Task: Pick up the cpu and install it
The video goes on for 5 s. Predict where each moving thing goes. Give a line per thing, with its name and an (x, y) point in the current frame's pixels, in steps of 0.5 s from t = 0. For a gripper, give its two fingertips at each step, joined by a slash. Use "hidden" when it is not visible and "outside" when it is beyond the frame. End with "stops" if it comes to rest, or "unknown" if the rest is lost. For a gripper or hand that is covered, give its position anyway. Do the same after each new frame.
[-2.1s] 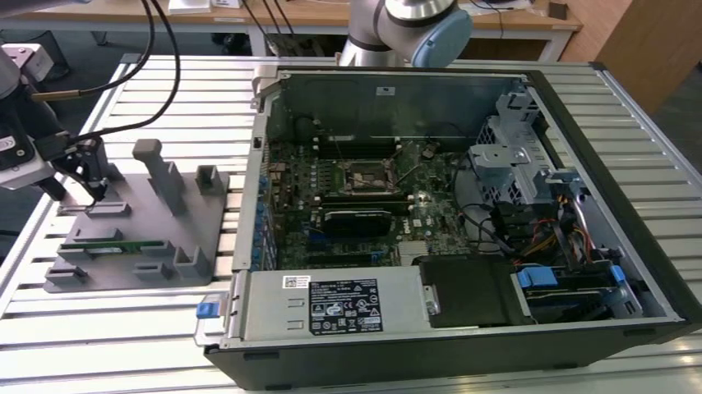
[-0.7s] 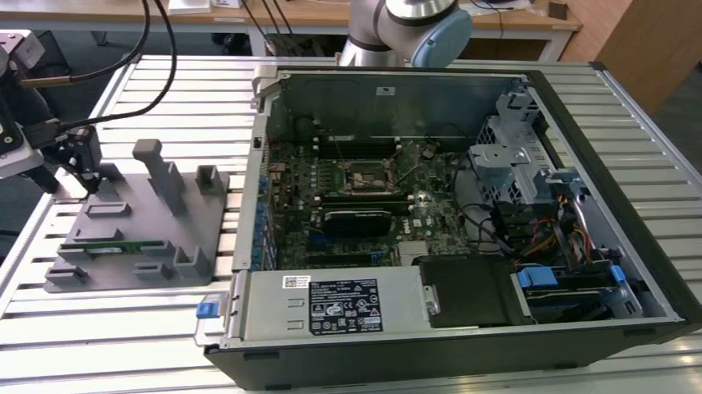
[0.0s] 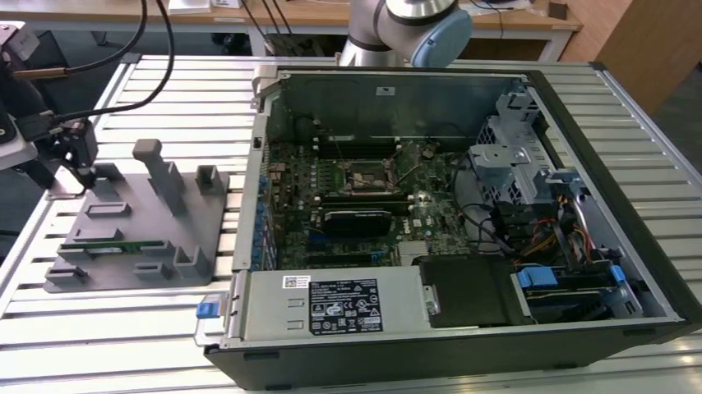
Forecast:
square silver CPU: (66, 186) (63, 183) (61, 180) (59, 178) (57, 176) (53, 173) (49, 169) (46, 164) (42, 161) (39, 157) (35, 153)
gripper: (94, 190)/(60, 191) (92, 187)/(57, 188) (90, 185)/(56, 186) (89, 184)/(54, 185) (87, 181)/(52, 182) (84, 178)/(49, 179) (81, 174)/(45, 175) (78, 170)/(42, 171) (76, 167)/(39, 168) (73, 163)/(36, 164) (70, 160)/(32, 161)

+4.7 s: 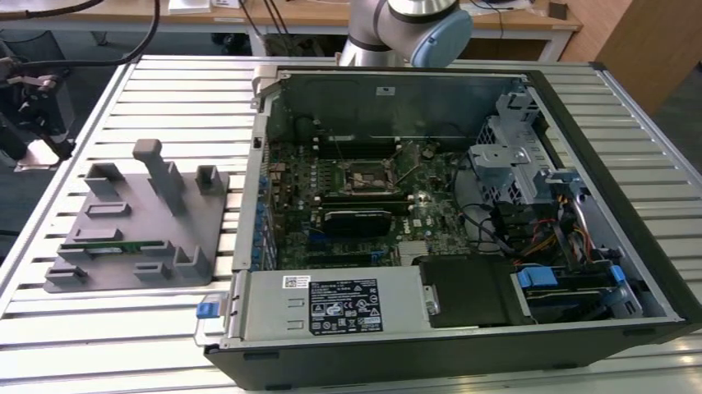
square silver CPU: (37, 155) (34, 152) (30, 148) (27, 144) (23, 139) (19, 134) (15, 129) (11, 124) (6, 118) (3, 115) hidden
gripper: (72, 162)/(34, 163) (69, 158)/(31, 159) (66, 155)/(28, 155) (63, 151)/(24, 152) (60, 147)/(21, 148) (57, 142)/(17, 143) (53, 137)/(12, 138) (49, 133)/(8, 133) (45, 127)/(3, 128) (40, 122)/outside (36, 116)/outside

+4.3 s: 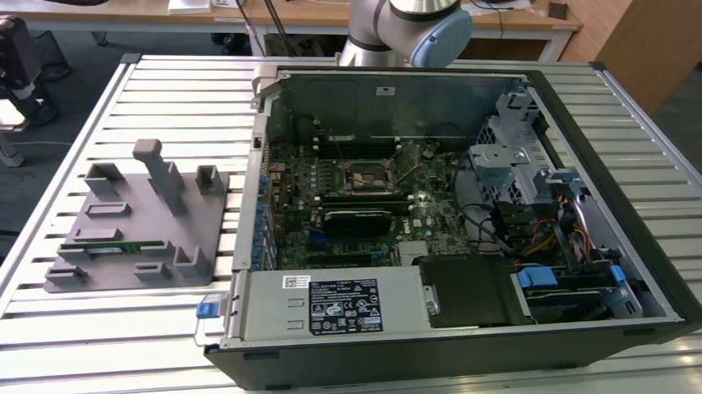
square silver CPU: (3, 115) hidden hidden hidden hidden hidden hidden (1, 84) (5, 81) (15, 82) (26, 82)
gripper: (42, 124)/outside (38, 118)/outside (33, 112)/outside (26, 103)/outside (20, 95)/outside (18, 93)/outside (20, 92)/outside (32, 92)/outside (44, 92)/outside (56, 92)/(11, 93) (68, 92)/(23, 93)

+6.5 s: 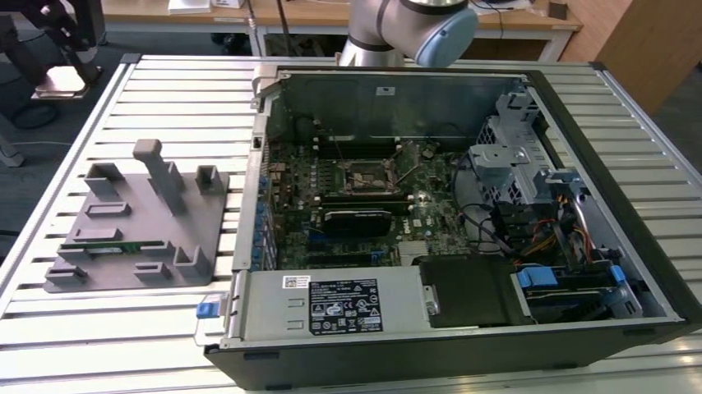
square silver CPU: (60, 82) (71, 82) (82, 82) (93, 82) (104, 82) (116, 82) (128, 81) (138, 81) (148, 81) (158, 81) (169, 81)
gripper: (100, 92)/(56, 92) (110, 92)/(65, 92) (120, 92)/(76, 92) (130, 92)/(86, 92) (140, 92)/(96, 92) (149, 92)/(106, 92) (160, 92)/(116, 92) (169, 92)/(126, 92) (179, 92)/(136, 92) (188, 92)/(146, 92) (197, 91)/(155, 92)

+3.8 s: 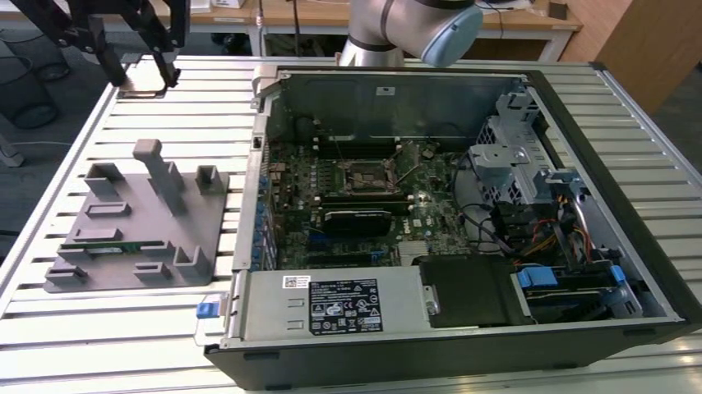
square silver CPU: (144, 81) (154, 81) (165, 81) (174, 80) (182, 77) (190, 75) (203, 74) (217, 72) (228, 72) (237, 71) (245, 71)
gripper: (175, 92)/(132, 92) (185, 92)/(142, 92) (194, 92)/(151, 92) (203, 91)/(160, 92) (211, 90)/(169, 91) (218, 86)/(176, 87) (229, 83)/(188, 83) (242, 81)/(201, 82) (253, 81)/(212, 81) (261, 81)/(221, 81) (270, 81)/(230, 81)

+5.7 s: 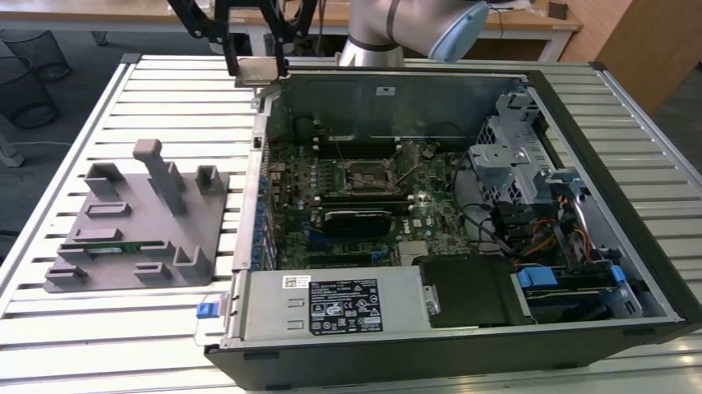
square silver CPU: (257, 71) (268, 71) (271, 71) (274, 71) (278, 71) (280, 71) (283, 71) (285, 71) (287, 71) stops
gripper: (281, 81)/(242, 81) (289, 80)/(250, 81) (294, 81)/(254, 81) (297, 81)/(258, 81) (300, 81)/(261, 81) (302, 81)/(263, 81) (304, 81)/(265, 81) (306, 81)/(267, 81) (308, 81)/(269, 81) stops

